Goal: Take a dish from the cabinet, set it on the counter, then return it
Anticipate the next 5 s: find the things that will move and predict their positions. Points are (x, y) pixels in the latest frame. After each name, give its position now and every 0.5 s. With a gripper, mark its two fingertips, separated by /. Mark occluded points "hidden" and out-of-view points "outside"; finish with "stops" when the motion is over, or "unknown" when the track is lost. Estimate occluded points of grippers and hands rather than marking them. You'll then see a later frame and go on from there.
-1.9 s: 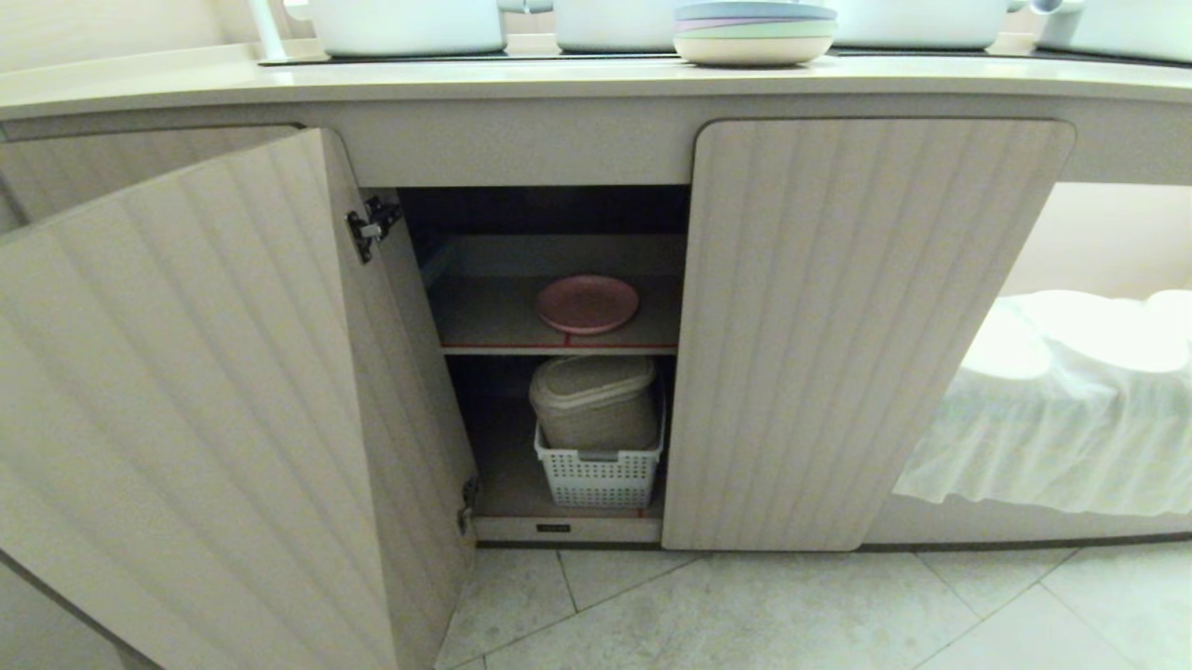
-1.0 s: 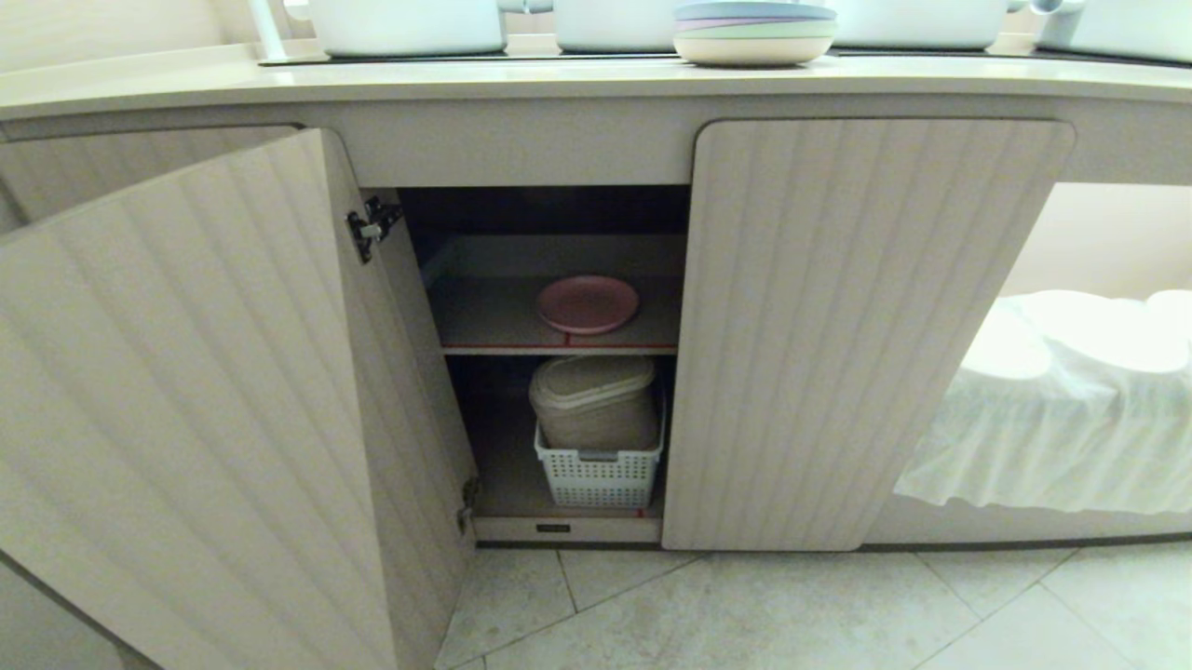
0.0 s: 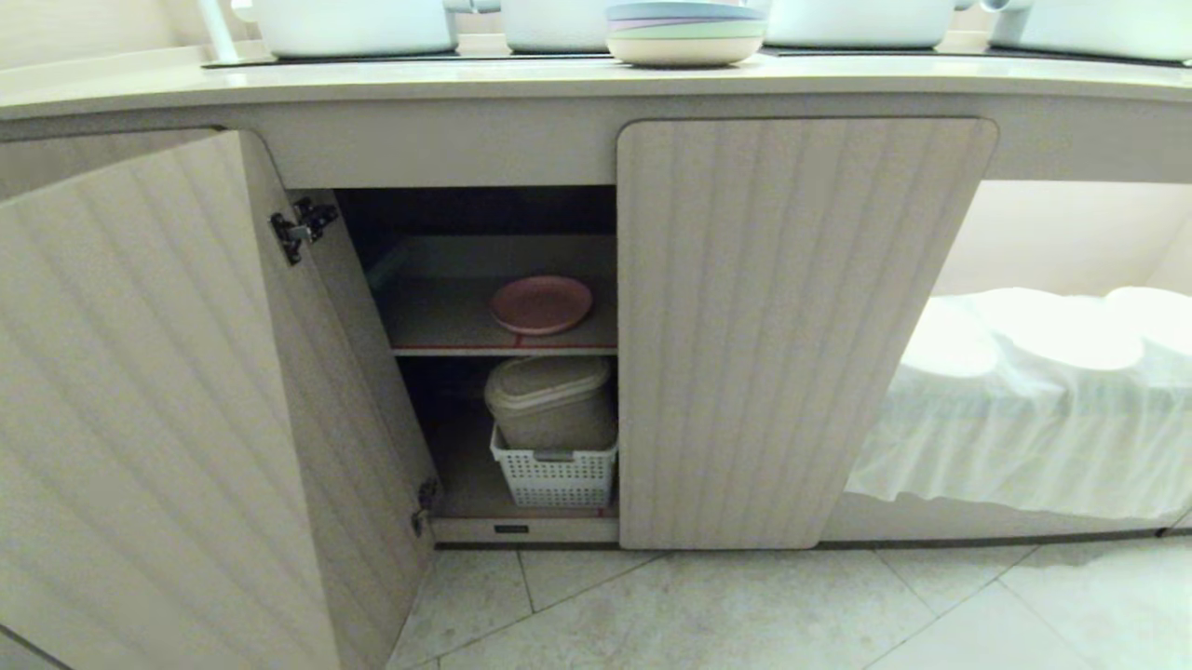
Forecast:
pink plate: (542, 305) (498, 305) (492, 307) (487, 313) (472, 341) (456, 372) (443, 391) (430, 410) stops

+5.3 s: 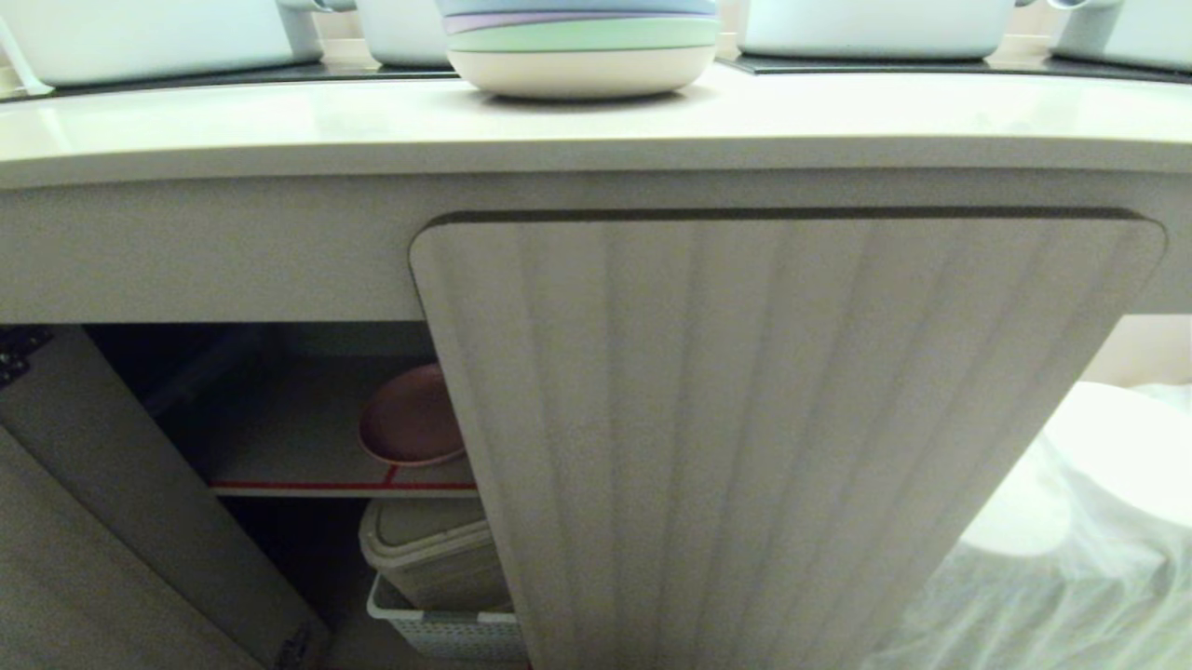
robot's left gripper: outside outside outside (112, 657)/(116, 658) (197, 602)/(200, 603) (231, 585)/(234, 585) (242, 575)/(245, 575) (287, 564)/(290, 564) (327, 510)/(329, 510) (352, 480)/(354, 479) (366, 459)/(368, 458)

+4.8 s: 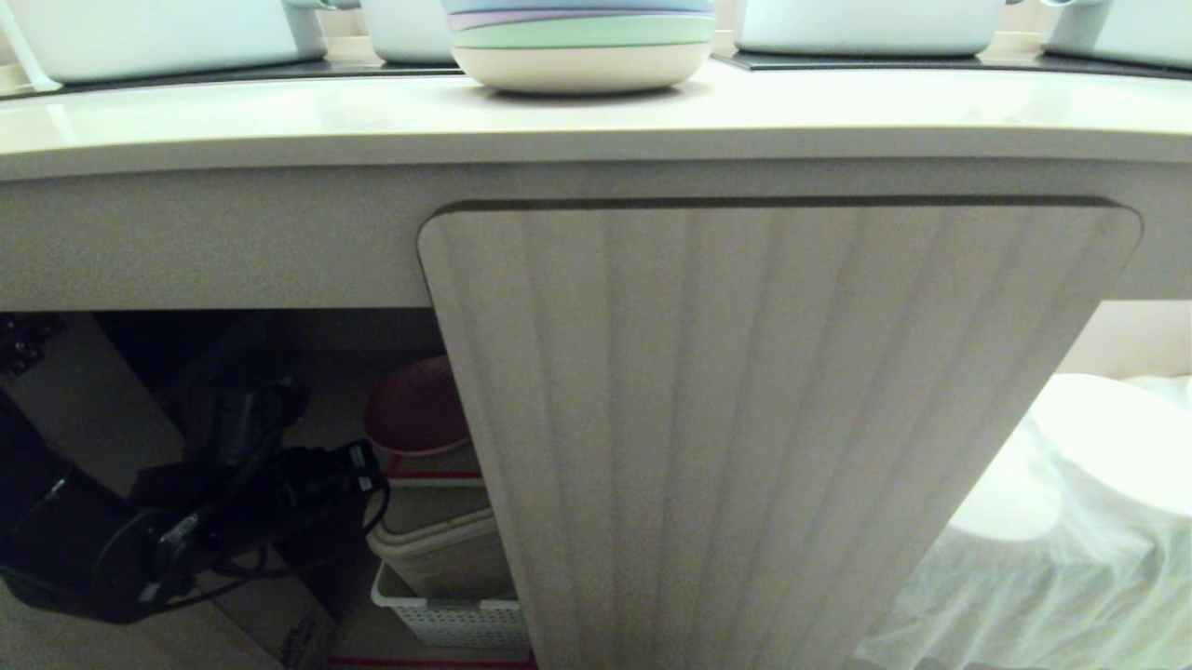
robot's left gripper: (361, 464)/(364, 463) (371, 453)/(373, 452) (381, 442)/(383, 441) (380, 446)/(392, 439) (364, 436)/(409, 409) (352, 446)/(411, 410) (359, 457)/(423, 420) (366, 462)/(431, 425) (367, 459)/(431, 422) (369, 463)/(434, 426) (368, 469)/(433, 432)

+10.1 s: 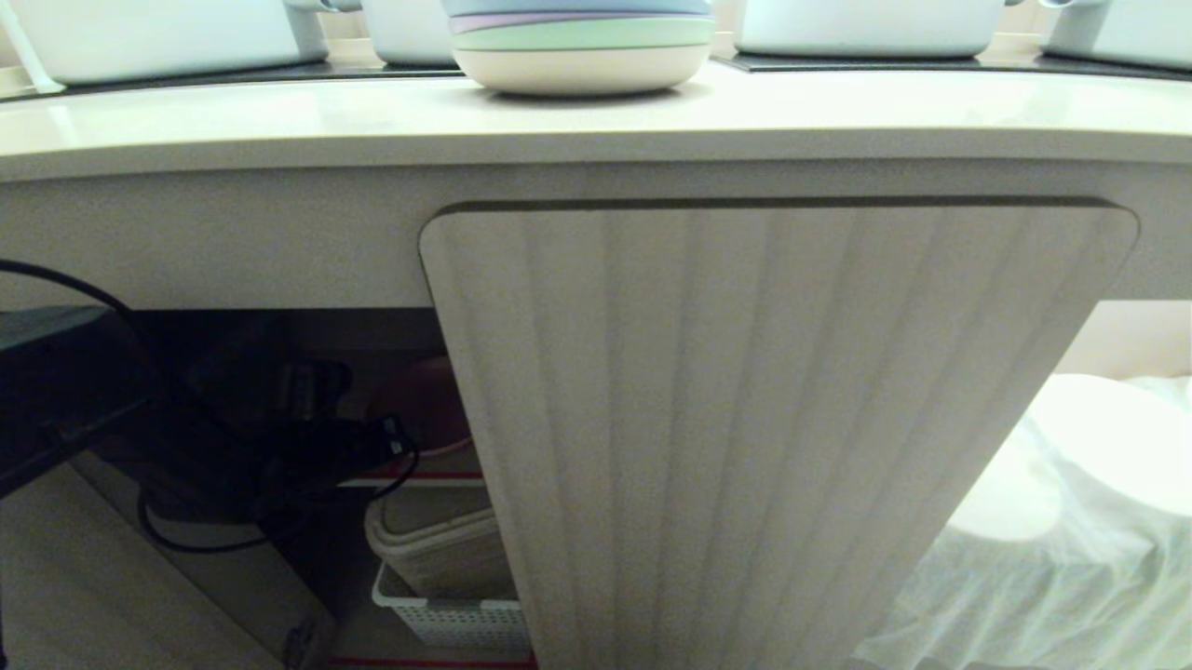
pink plate: (432, 406) (465, 428) (468, 430) (466, 433) (460, 445) (445, 456) (426, 466) (416, 490) (409, 513) (399, 535) (391, 573)
robot's left gripper: (369, 457)/(414, 437) (393, 442)/(397, 440) (392, 441)/(395, 439) (387, 449)/(391, 447) (379, 454)/(383, 452) (363, 463)/(367, 462) (336, 477)/(340, 474) (323, 501)/(328, 499) (312, 525)/(316, 523) (297, 550)/(302, 547) (282, 585)/(287, 582)

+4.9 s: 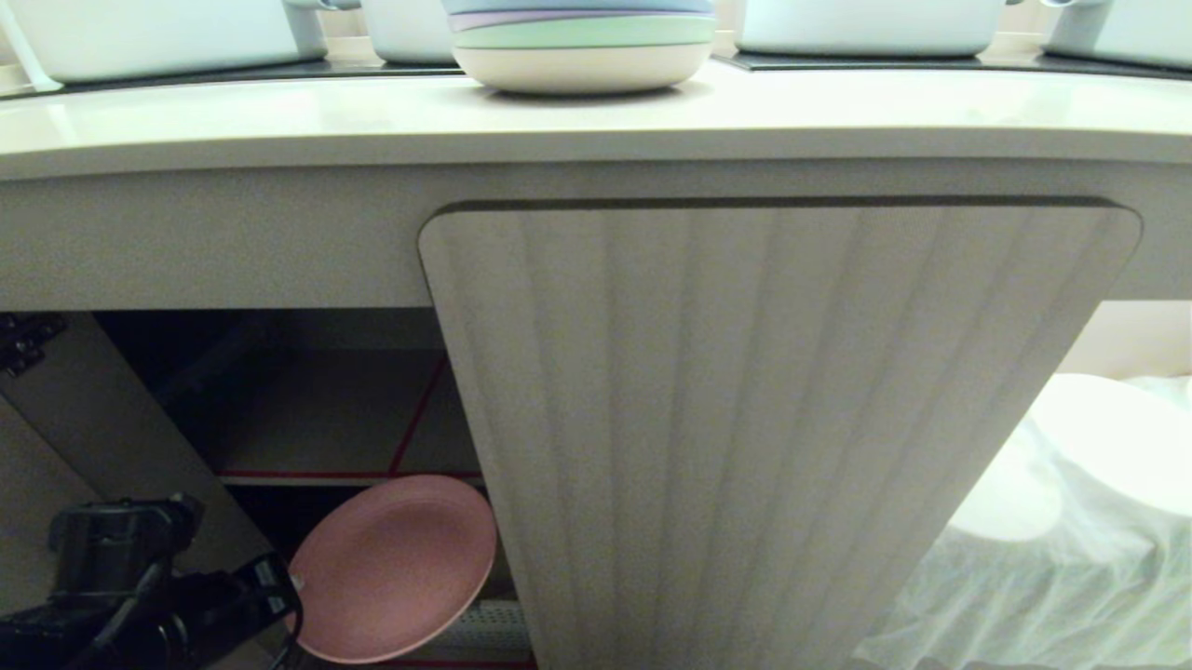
pink plate: (391, 568) (389, 603) (386, 622) (382, 647) (383, 665) (389, 668) (394, 668) (398, 668) (404, 668) stops
robot's left gripper: (283, 582)/(288, 579) (277, 617)/(283, 614) (269, 622)/(274, 619) outside outside outside outside outside outside stops

